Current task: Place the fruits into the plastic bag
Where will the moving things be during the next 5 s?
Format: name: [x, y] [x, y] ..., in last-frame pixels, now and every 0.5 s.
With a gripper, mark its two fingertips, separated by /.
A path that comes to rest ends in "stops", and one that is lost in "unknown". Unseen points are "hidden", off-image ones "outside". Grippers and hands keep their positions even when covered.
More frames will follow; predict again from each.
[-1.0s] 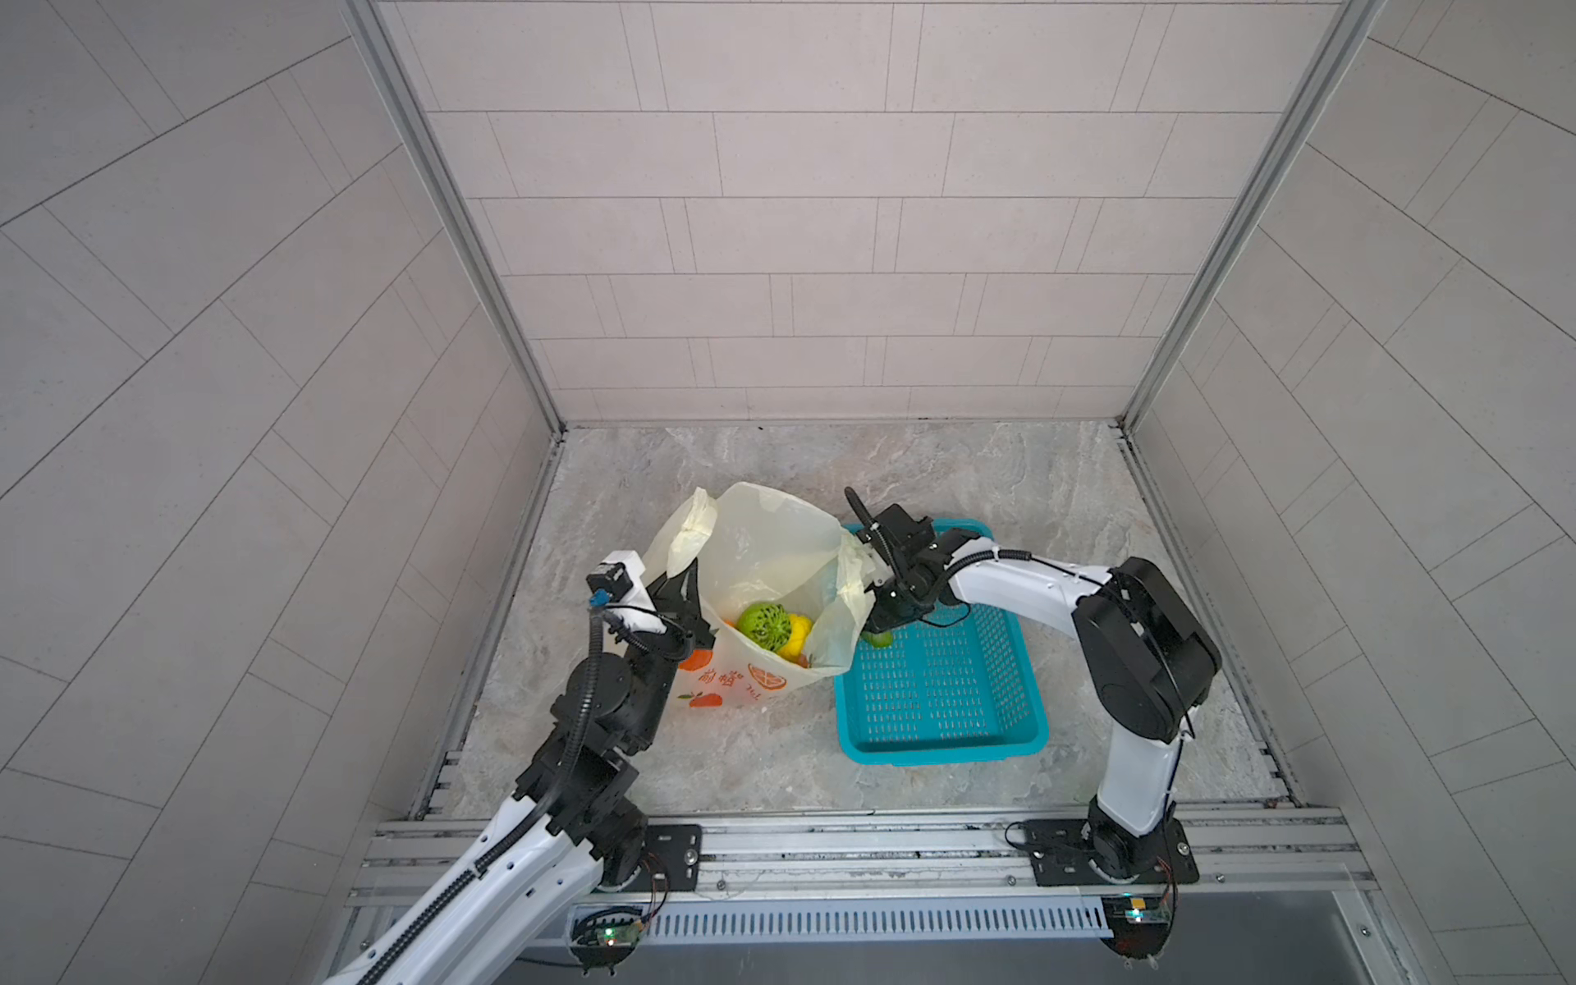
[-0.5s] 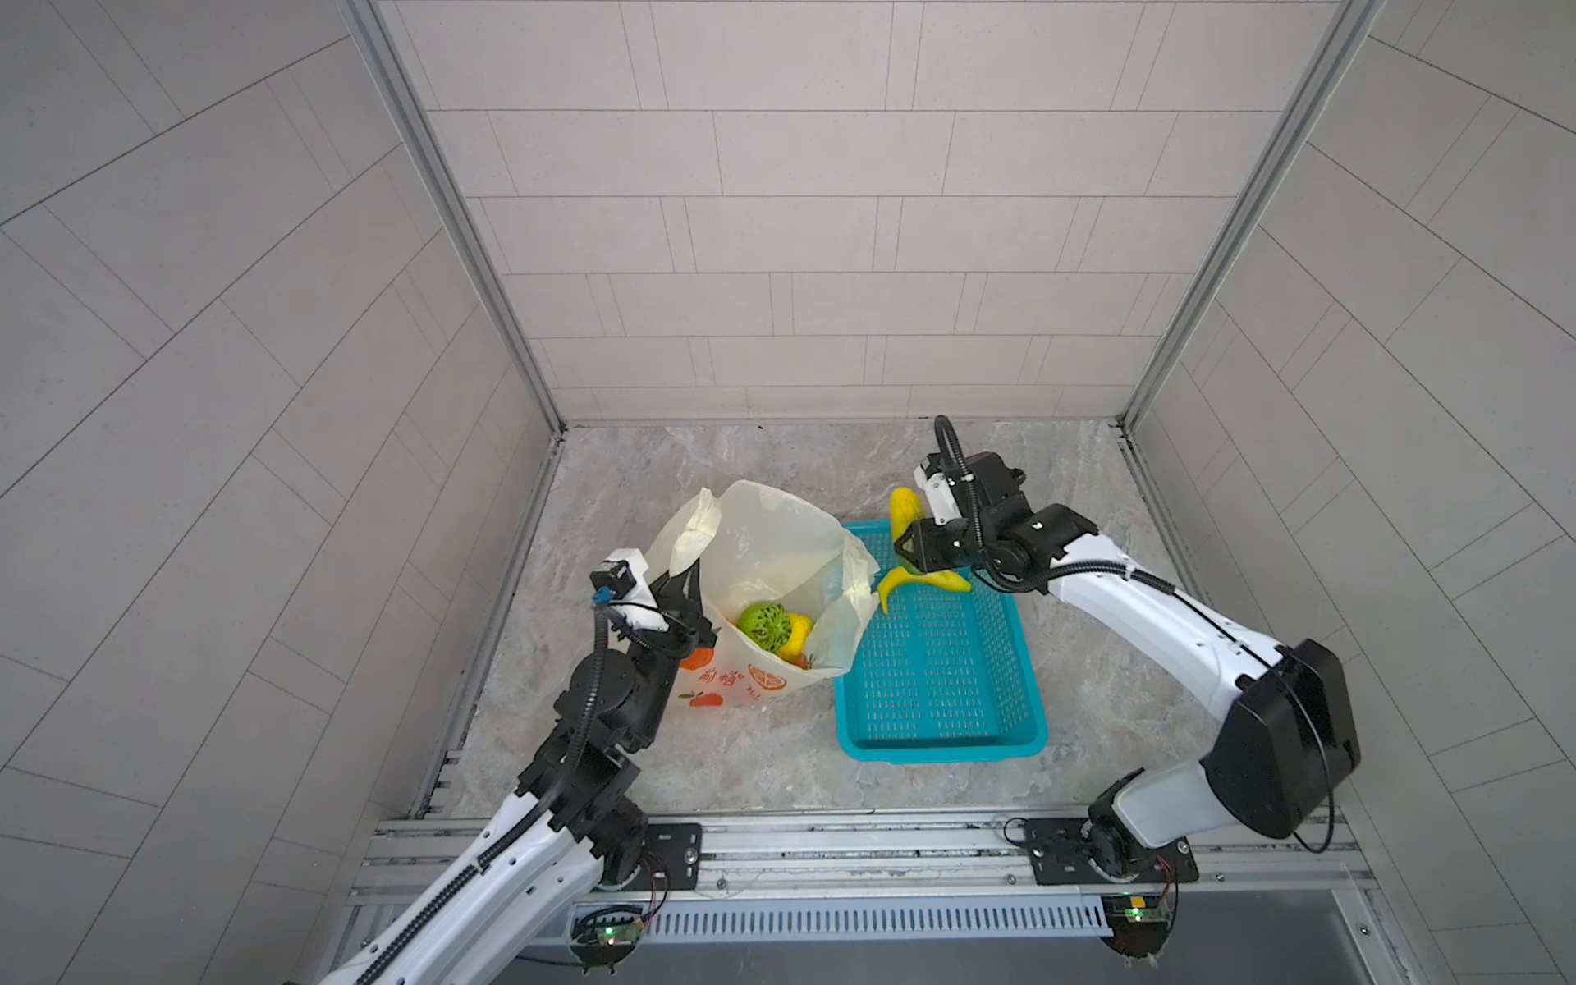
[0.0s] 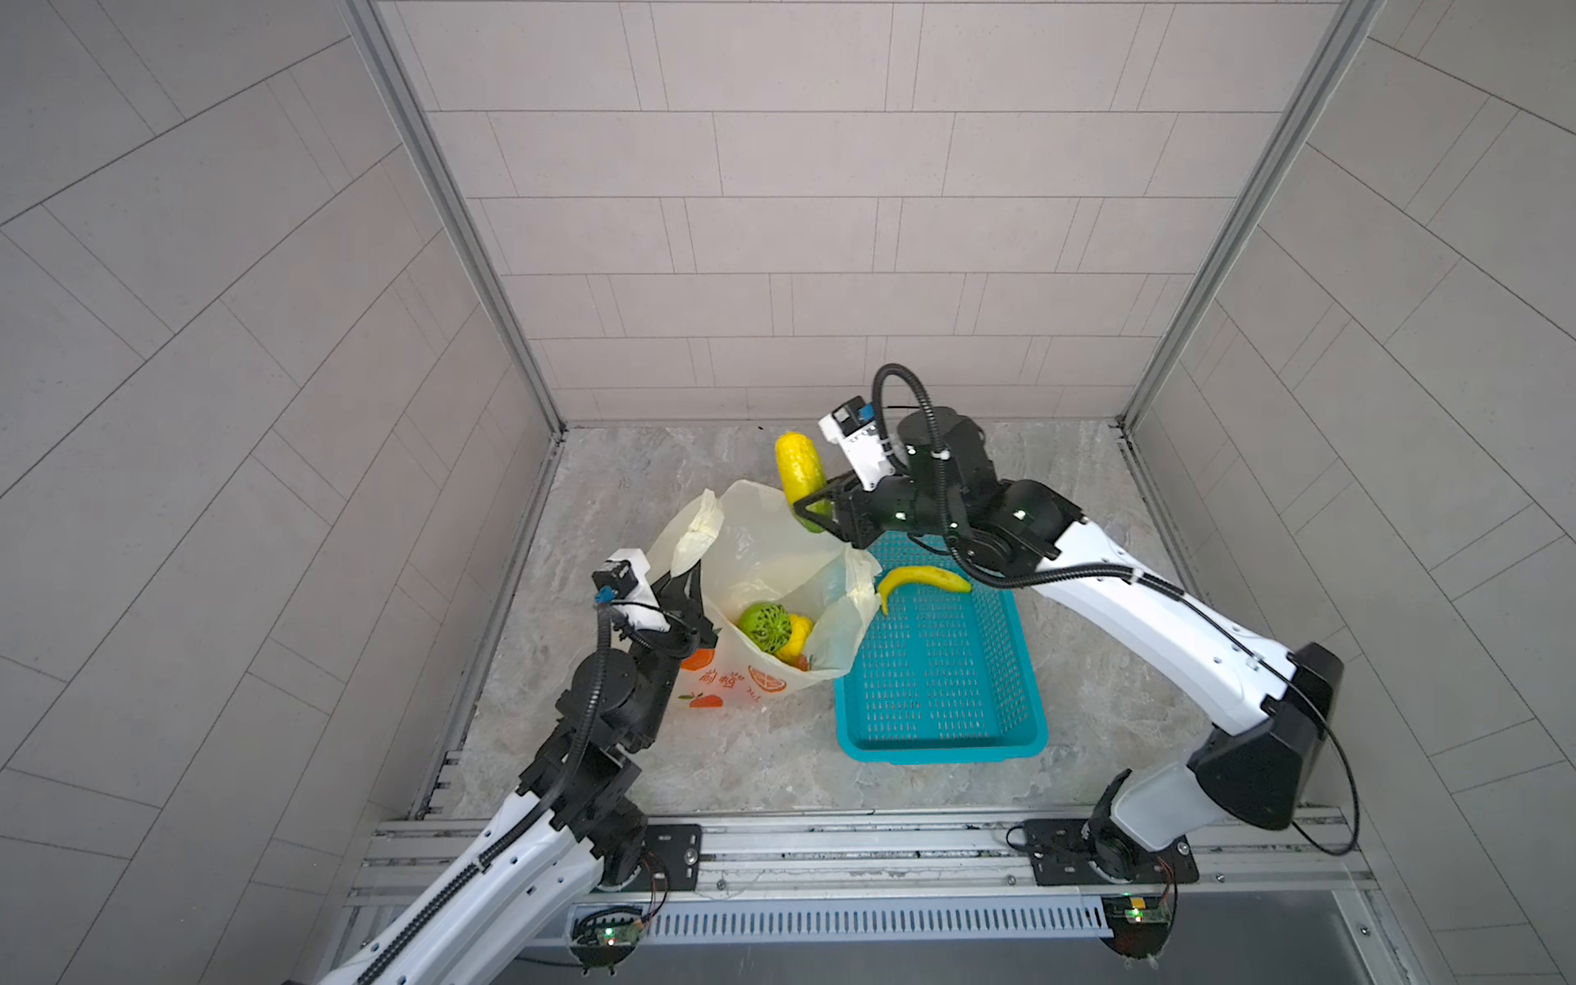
yellow-green oblong fruit: [803, 480] [729, 586] [719, 607] [717, 613] [717, 613] [717, 613] [717, 613] [717, 613] [717, 613] [717, 613] hidden
yellow banana: [923, 581] [923, 581] [923, 581] [923, 581] hidden hidden [908, 530] [866, 466] [744, 549] [731, 561] [719, 608]
right gripper: [793, 507]/[823, 495] [729, 608]/[746, 581] [799, 538]/[814, 523] [895, 531]/[912, 515] [886, 603]/[894, 581] [886, 609]/[892, 591] [882, 560]/[890, 544] [838, 508]/[850, 496] [731, 599]/[741, 582] [719, 603]/[729, 589] [721, 608]/[731, 589]

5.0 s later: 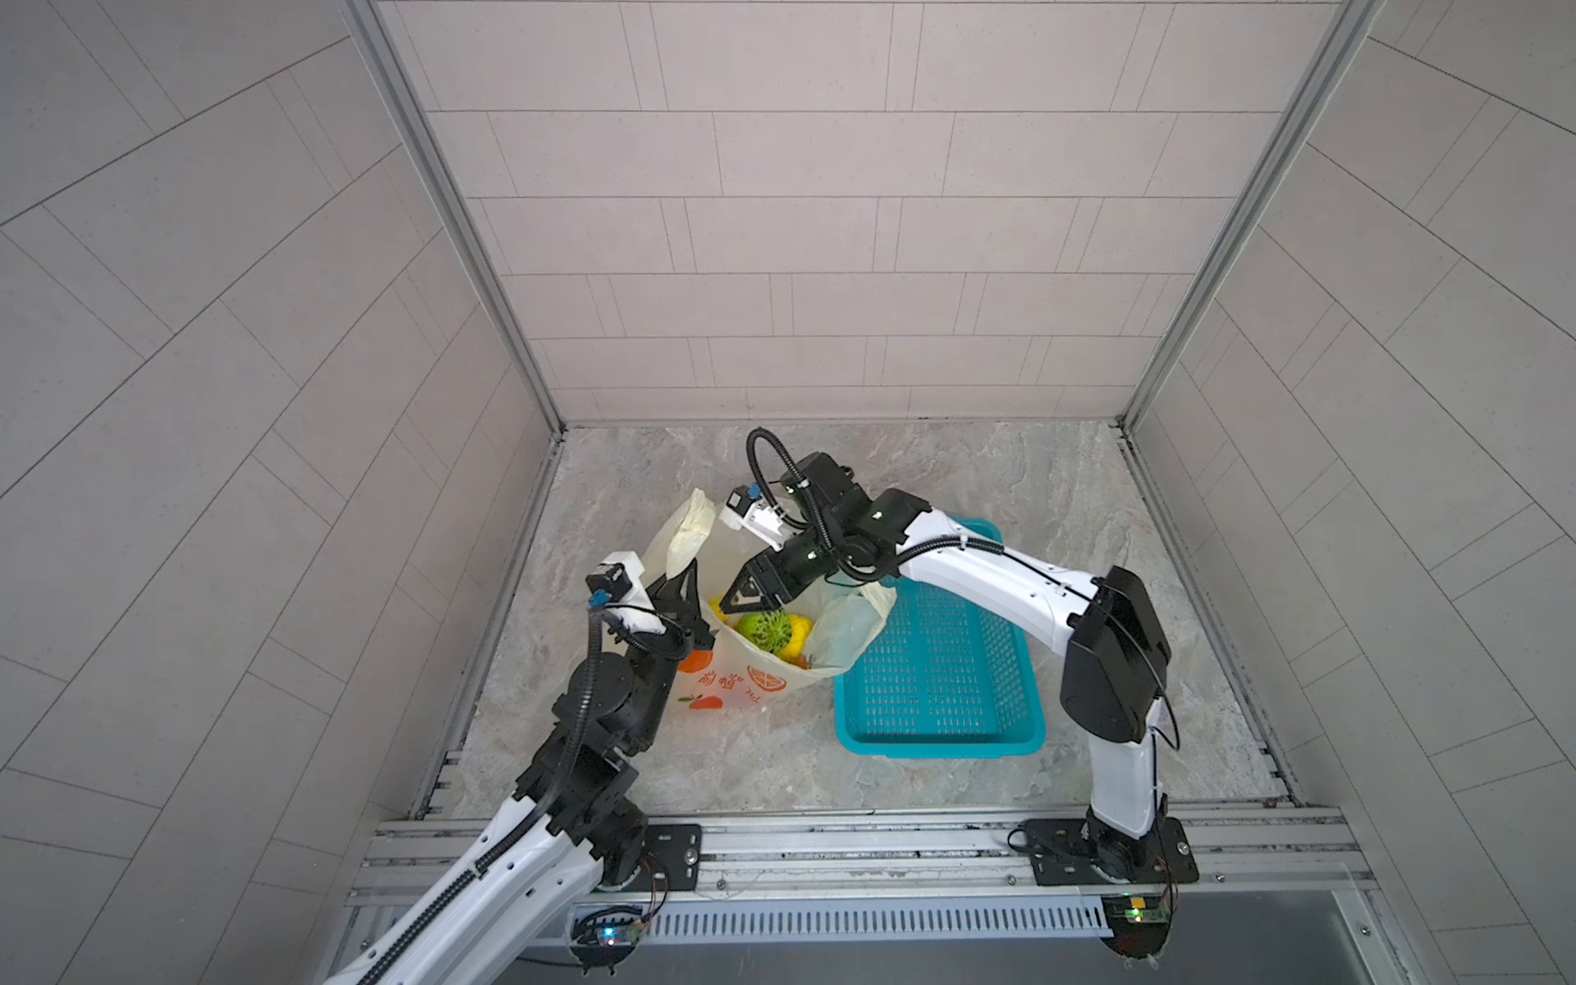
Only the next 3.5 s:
left gripper: [689, 564]/[697, 559] [734, 554]/[759, 549] [792, 531]/[816, 521] [645, 505]/[678, 497] [554, 575]/[602, 567] [559, 579]/[611, 566] [582, 581]/[638, 576] [586, 573]/[644, 570]
right gripper: [721, 608]/[731, 589] [867, 483]/[869, 473] [911, 485]/[918, 477] [976, 485]/[984, 474] [1014, 556]/[1096, 556] [1015, 571]/[1115, 574] stops

